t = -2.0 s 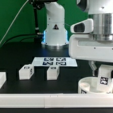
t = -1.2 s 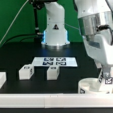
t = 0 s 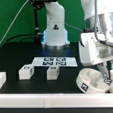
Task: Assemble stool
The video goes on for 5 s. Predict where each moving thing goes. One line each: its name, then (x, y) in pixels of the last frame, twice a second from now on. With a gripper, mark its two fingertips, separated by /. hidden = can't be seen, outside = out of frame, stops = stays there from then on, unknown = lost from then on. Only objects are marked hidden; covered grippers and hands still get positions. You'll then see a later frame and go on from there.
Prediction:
round white stool seat: (93, 82) (92, 84) (91, 85) stops
white stool leg with tags: (108, 81) (107, 80) (104, 78) (103, 77) stops
gripper: outside/(108, 77) outside/(108, 77) outside/(106, 78) outside/(109, 59) outside/(109, 61) (104, 53)/(101, 52) (84, 47)/(91, 41) (66, 56)/(84, 51) (61, 59)/(83, 57) (50, 69)/(72, 69) (49, 70)/(71, 68)

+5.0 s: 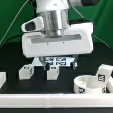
white stool leg with tags: (53, 72) (53, 72) (53, 72) (53, 72) (53, 72) (53, 70) (54, 65) (55, 60) (62, 56) (71, 57) (77, 60)
gripper: (49, 70)/(71, 68) (44, 67)/(63, 67) (42, 69)/(59, 70) (43, 71)/(60, 72) (43, 71)/(60, 73) (47, 72)/(55, 73) (46, 72)/(55, 72) (49, 53)/(59, 54) (60, 51)/(71, 52) (64, 49)/(75, 49) (73, 50)/(85, 49)

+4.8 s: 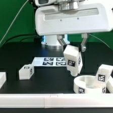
white stool leg with tags: (73, 60) (83, 61) (82, 61) (76, 59) (76, 60) (74, 64) (76, 64) (78, 66) (81, 68) (80, 68) (79, 68)
gripper: (68, 51)/(80, 51) (82, 50)/(94, 49) (61, 45)/(73, 44) (72, 48)/(83, 46) (62, 50)/(74, 48) (64, 55)/(75, 52) (69, 55)/(81, 52) (75, 56)/(86, 54) (74, 59)/(85, 57) (74, 60)/(85, 57) (73, 60)/(83, 57)

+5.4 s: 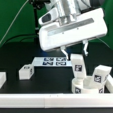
white stool leg with tags: (78, 68) (78, 68) (77, 70) (77, 72) stops
gripper: (72, 60)/(83, 57) (71, 60)/(81, 57) (70, 62)/(81, 59) (70, 65)/(81, 62) (67, 65)/(84, 61) (65, 66)/(86, 61) (72, 53)/(94, 48) (77, 52)/(99, 46) (79, 52)/(95, 46) (79, 54)/(87, 49) (80, 56)/(88, 53)

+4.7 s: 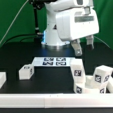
round white stool seat: (90, 86) (90, 86) (90, 86) (90, 86) (90, 86) (90, 86) (90, 85) (89, 86) (92, 87) (95, 88) (95, 87)
white stool leg with tags: (102, 78) (102, 78) (102, 78) (102, 78) (102, 78) (102, 78) (101, 78) (101, 78) (105, 79) (108, 80) (107, 78)
white stool leg with tags: (78, 73) (78, 73) (78, 73) (78, 73) (78, 73) (78, 73) (78, 72) (78, 71) (81, 73) (84, 74) (84, 75)
gripper: (81, 55)/(89, 51) (80, 56)/(88, 53) (86, 55)/(95, 52) (86, 57)/(94, 52) (86, 64)/(89, 57) (78, 68)/(82, 61) (79, 67)/(81, 63) (78, 67)/(80, 63) (78, 69)/(85, 65) (78, 71)/(89, 68) (77, 71)/(89, 69)

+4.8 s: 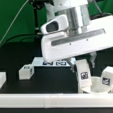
round white stool seat: (95, 87) (95, 86) (97, 85) (109, 82) (91, 83) (86, 86) (92, 88) stops
white stool leg with tags: (108, 80) (107, 75) (107, 70) (110, 62) (91, 64) (87, 71) (94, 73) (94, 73) (95, 73) stops
white stool leg with tags: (84, 75) (84, 76) (87, 76) (99, 75) (87, 71) (91, 72) (92, 70) (87, 65) (86, 54) (85, 52) (84, 50)
gripper: (77, 71)/(89, 68) (77, 72)/(88, 71) (79, 72)/(88, 72) (91, 72)/(95, 74) (69, 64)/(74, 65) (85, 71)/(91, 73) (78, 66)/(84, 66) (77, 62)/(83, 63) (74, 52)/(83, 53) (76, 52)/(85, 52) (70, 42)/(82, 43)

